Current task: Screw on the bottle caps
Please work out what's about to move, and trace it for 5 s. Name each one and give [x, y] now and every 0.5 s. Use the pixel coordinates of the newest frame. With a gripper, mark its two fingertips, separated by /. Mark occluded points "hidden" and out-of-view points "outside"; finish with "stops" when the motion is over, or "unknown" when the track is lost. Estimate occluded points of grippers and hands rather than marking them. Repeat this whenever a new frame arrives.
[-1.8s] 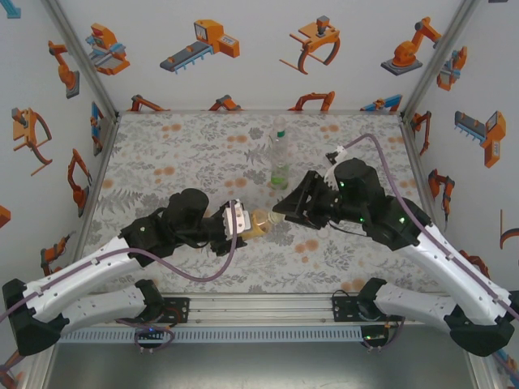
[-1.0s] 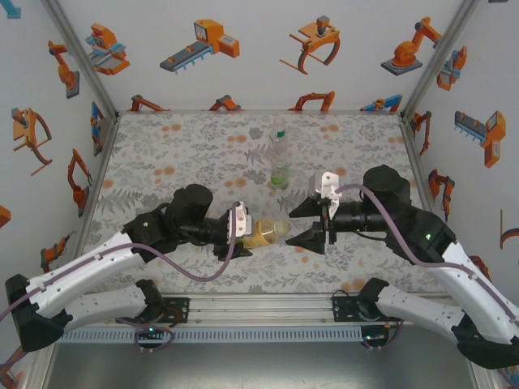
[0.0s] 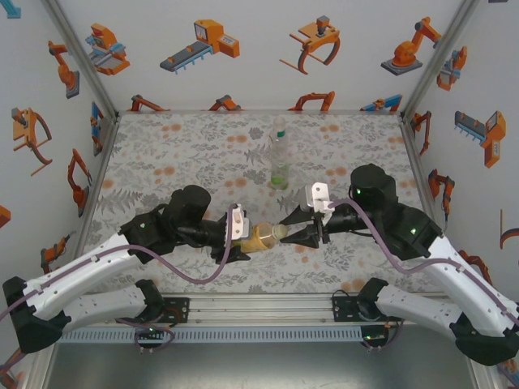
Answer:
robot's right gripper: [278, 235]/[277, 219] [277, 229]/[277, 217] [285, 205]/[290, 207] [288, 200]/[297, 207] [290, 206]/[299, 189] [282, 237]/[280, 214] [281, 235]/[279, 215] [280, 234]/[278, 218] [276, 221]/[278, 211] [284, 204]/[290, 208] [287, 187]/[297, 190]

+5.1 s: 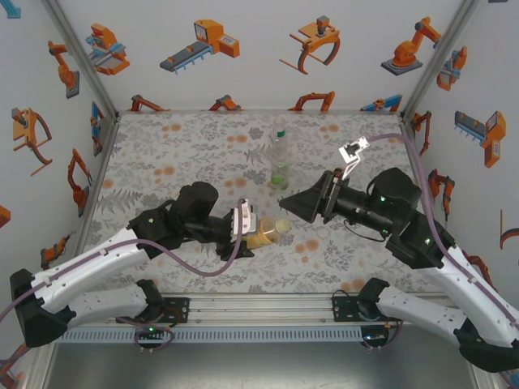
yellow-labeled bottle: [259, 233] [257, 229] [256, 228] [256, 229] [258, 228] [258, 226] [255, 215] [252, 210] [250, 228] [252, 236] [253, 239]
pale yellow bottle cap: [283, 226] [276, 216] [273, 213] [273, 213] [273, 212] [273, 208] [266, 191] [259, 182] [251, 203] [252, 210] [255, 215]
robot's left gripper: [262, 231]/[262, 250] [271, 223]/[267, 245] [270, 226]/[264, 249] [271, 228]/[264, 250] [272, 228]/[265, 250] [274, 227]/[266, 249] [272, 208]/[273, 229] [261, 197]/[268, 214] [266, 222]/[263, 244] [271, 233]/[263, 254] [270, 238]/[261, 259]
robot's right gripper: [289, 183]/[297, 181] [289, 202]/[284, 177] [295, 216]/[287, 191] [289, 210]/[283, 185] [287, 208]/[281, 185] [285, 204]/[282, 189] [280, 181]/[282, 170] [267, 171]/[273, 165] [272, 206]/[276, 187] [258, 219]/[255, 191] [260, 217]/[257, 198]

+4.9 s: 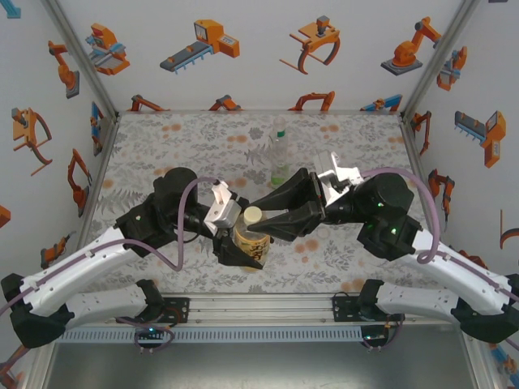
yellow-labeled bottle: [252, 239] [254, 237] [256, 236] [255, 237] [260, 229] [260, 221] [260, 212] [260, 213] [260, 222] [267, 220] [283, 210]
pale yellow bottle cap: [253, 215] [265, 218] [277, 222] [277, 223] [281, 212] [279, 202] [278, 191] [280, 195] [283, 209] [283, 211] hidden
robot's left gripper: [271, 237]/[261, 259] [269, 238]/[259, 260] [273, 237]/[263, 258] [272, 238]/[262, 259] [274, 228]/[268, 249] [270, 207]/[272, 227] [265, 203]/[270, 221] [266, 211]/[268, 231] [266, 219]/[267, 239] stops
robot's right gripper: [259, 215]/[256, 197] [276, 226]/[272, 207] [273, 231]/[266, 204] [272, 222]/[268, 204] [273, 204]/[273, 188] [275, 168]/[281, 162] [280, 159]/[288, 160] [297, 166]/[311, 165] [290, 184]/[304, 186] [279, 194]/[289, 198] [280, 194]/[288, 197]

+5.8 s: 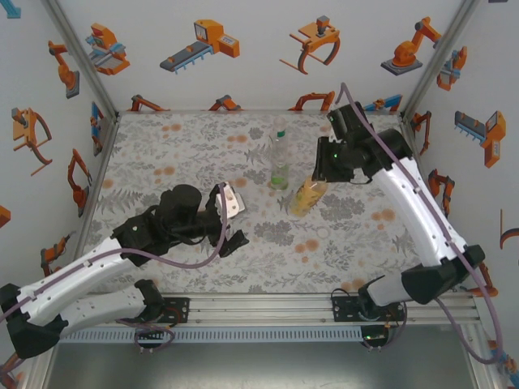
yellow-labeled bottle: [308, 195] [327, 162] [327, 156] stops
robot's left gripper: [243, 204]/[255, 232] [226, 203]/[242, 225] [222, 207]/[238, 227] [220, 206]/[238, 227] [217, 204]/[235, 224] [206, 198]/[226, 217] [204, 199]/[224, 216] [201, 199]/[223, 215] [194, 199]/[218, 213] stops
robot's right gripper: [316, 163]/[327, 164] [328, 130]/[339, 130] [328, 124]/[338, 124] [326, 125]/[339, 126] [327, 120]/[341, 121] [331, 150]/[346, 152] [307, 180]/[325, 182] [289, 170]/[309, 171] [273, 156]/[294, 157] [269, 157]/[287, 156] [271, 156]/[286, 156]

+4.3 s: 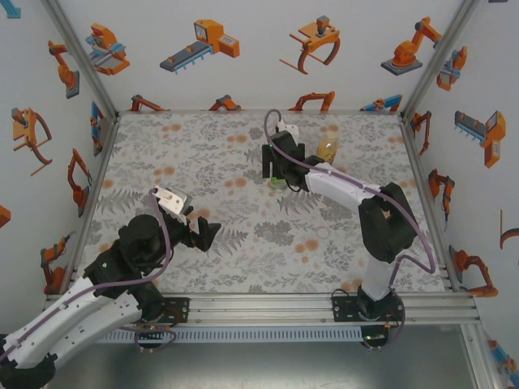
clear bottle with green label: [279, 167] [277, 166] [279, 176] [274, 197] [267, 215] [259, 214] [258, 213] [255, 211] [242, 211] [233, 210] [231, 211]
robot's left gripper: [193, 199]/[217, 213] [192, 199]/[216, 212] [206, 204]/[228, 220] [228, 204]/[244, 230] [251, 202]/[258, 232] [261, 209]/[261, 237] [263, 218]/[262, 236] [260, 217]/[259, 234] [248, 211]/[252, 226] [238, 209]/[244, 224] [236, 210]/[243, 225]
robot's right gripper: [270, 157]/[290, 156] [270, 155]/[285, 155] [271, 163]/[286, 162] [263, 181]/[274, 175] [252, 204]/[258, 196] [247, 202]/[252, 191] [242, 205]/[247, 193] [245, 203]/[253, 187] [266, 184]/[281, 172] [292, 194]/[308, 192] [302, 210]/[319, 209]

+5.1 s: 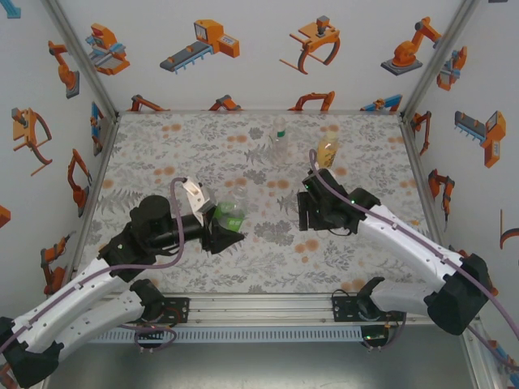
clear bottle with green label: [230, 211] [229, 214] [221, 217] stops
robot's left gripper: [236, 210]/[242, 225] [234, 212]/[241, 226] [227, 214]/[234, 229] stops
robot's right gripper: [302, 211]/[319, 210] [277, 219]/[290, 218] [257, 218]/[269, 217] [258, 222]/[270, 220] [257, 219]/[268, 218] [255, 221]/[266, 219] [256, 223]/[267, 221] stops

